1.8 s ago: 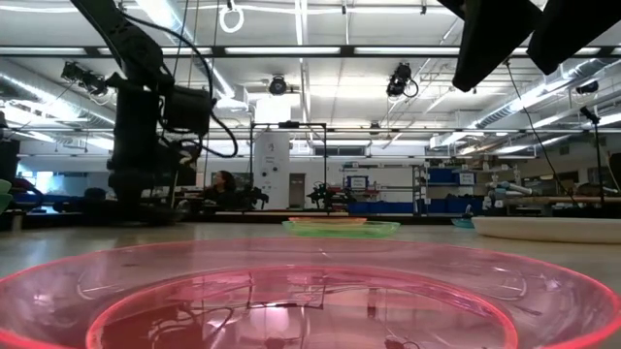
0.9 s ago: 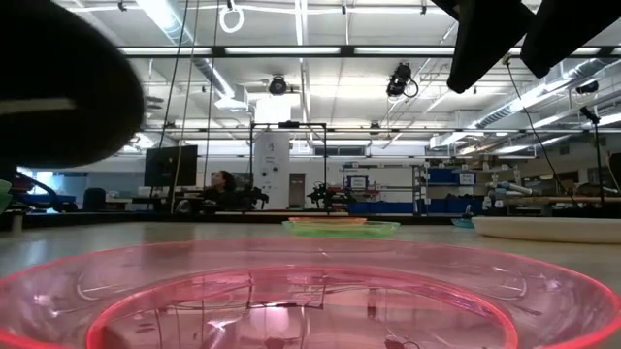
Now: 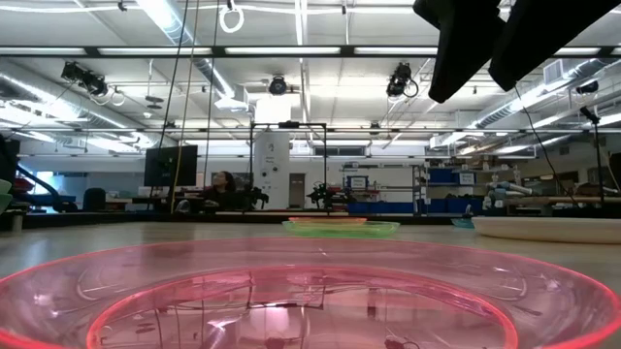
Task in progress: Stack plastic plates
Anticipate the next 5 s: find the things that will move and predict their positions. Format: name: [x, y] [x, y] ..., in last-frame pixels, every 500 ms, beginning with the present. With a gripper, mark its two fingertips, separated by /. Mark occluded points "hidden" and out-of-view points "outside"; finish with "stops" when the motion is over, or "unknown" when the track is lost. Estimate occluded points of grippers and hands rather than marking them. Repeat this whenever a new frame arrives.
beige plate: [555, 229] [555, 229] [555, 229] [555, 229] [555, 229] [555, 229] [554, 229] [541, 219] [501, 185] [461, 159] [430, 147]
robot's left gripper: outside outside outside outside outside outside outside outside [171, 126]/[165, 129] [246, 118]/[240, 122] [331, 101]/[319, 120]
robot's right gripper: [494, 84]/[439, 98] [502, 83]/[443, 99] [464, 99]/[421, 90] [566, 160]/[545, 142] [595, 236]/[578, 211] [566, 234]/[552, 211] [539, 240]/[534, 228] [532, 216]/[532, 216] [551, 197]/[551, 197] [579, 125]/[578, 125] [523, 129]/[522, 129]

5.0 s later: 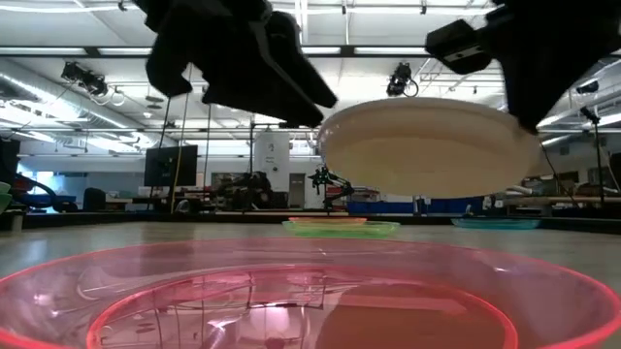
beige plate: [430, 147] [403, 137] [385, 150] [360, 82] [336, 15] hidden hidden hidden hidden hidden hidden
robot's left gripper: [331, 101]/[319, 120] [334, 155]/[315, 187] [322, 169]/[319, 175] [311, 129]/[309, 137] [290, 16]/[289, 20] outside outside stops
robot's right gripper: [523, 129]/[522, 129] [504, 107]/[503, 107] [487, 101]/[485, 102] [460, 52]/[434, 71] outside outside outside outside outside outside outside

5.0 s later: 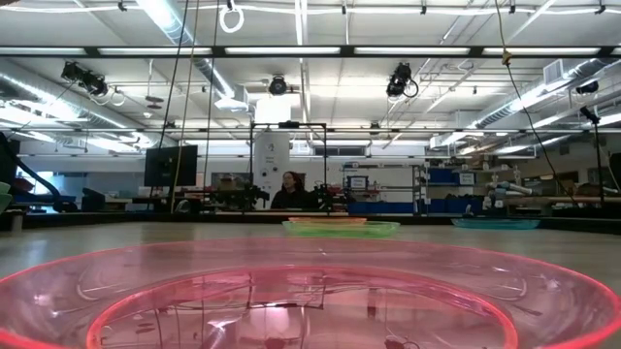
translucent pink plate: [303, 306] [303, 306] [303, 306] [303, 306] [303, 306] [303, 306] [303, 306] [303, 306] [303, 306] [303, 306] [299, 292]
robot's right gripper: outside outside outside [319, 2]/[322, 11] [324, 84]/[320, 83] [325, 87]/[318, 91] [292, 126]/[270, 118] outside/[298, 8] outside/[560, 6] outside/[510, 169] [564, 333]/[453, 260]

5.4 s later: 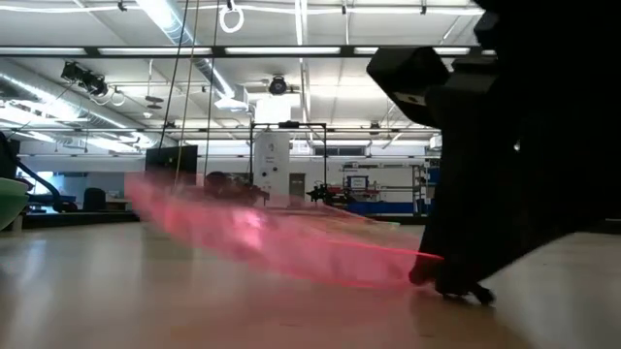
translucent pink plate: [285, 235] [314, 228] [343, 221] [363, 216] [343, 222] [342, 227] [342, 227] [342, 227] [335, 190] [333, 158] [338, 146]
translucent green plate: [341, 229] [341, 229] [341, 229] [341, 229] [341, 229] [341, 229] [341, 229] [341, 229] [335, 192] [333, 160] [338, 148]
robot's right gripper: [435, 289]/[424, 280] [344, 179]/[344, 179] [345, 209]/[345, 208] [373, 216]/[372, 214] [350, 212]/[348, 206] [340, 219]/[340, 211] [347, 229]/[344, 221] [351, 243]/[348, 237] [345, 208]/[344, 208] [342, 145]/[342, 145] [343, 138]/[343, 137]

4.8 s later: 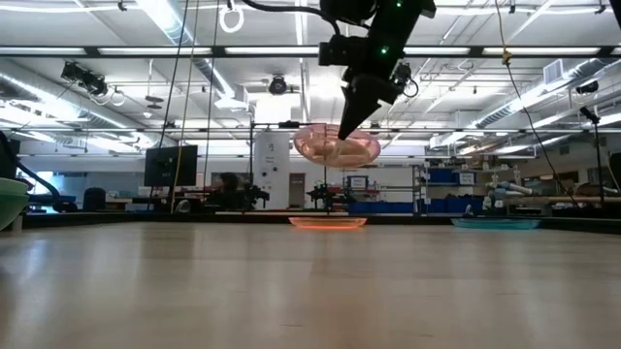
translucent pink plate: [337, 144] [340, 148] [344, 151] [351, 153] [354, 154] [337, 175] [327, 208] [329, 218] stops
translucent green plate: [337, 146] [340, 150] [344, 153] [351, 155] [354, 156] [337, 177] [327, 210] [329, 220] stops
robot's left gripper: outside outside outside outside outside [187, 38]/[181, 30] [182, 34]/[174, 25] [182, 36]/[174, 26] [165, 48]/[154, 34] [158, 37]/[143, 23] [172, 25]/[162, 11]
robot's right gripper: [341, 135]/[341, 135] [344, 138]/[344, 138] [348, 139]/[348, 139] [354, 143]/[354, 143] [353, 144]/[353, 144] [339, 154]/[339, 154] [328, 205]/[327, 205] [334, 215]/[333, 211] [368, 173]/[369, 166] [455, 195]/[462, 187] [488, 232]/[493, 222]

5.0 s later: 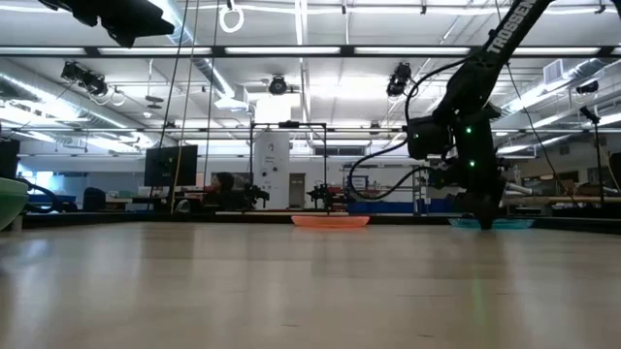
translucent teal plate: [492, 223] [478, 220] [409, 200] [334, 178] [328, 207] [328, 213] [330, 219] stops
robot's left gripper: [172, 25]/[162, 12] [171, 28]/[161, 14] [171, 28]/[160, 15] [173, 22]/[163, 8] outside [215, 24]/[213, 12] [215, 28]/[215, 17] [217, 27]/[216, 14] [224, 44]/[226, 35] [274, 94]/[279, 90] [322, 171]/[324, 170]
robot's right gripper: [489, 233]/[494, 222] [490, 231]/[490, 231] [403, 194]/[403, 194] [358, 171]/[357, 170] [345, 209]/[345, 209] [345, 213]/[342, 207] [327, 152]/[327, 138] [346, 158]/[343, 144] [340, 141]/[337, 129] [394, 104]/[391, 103] [415, 96]/[412, 101]

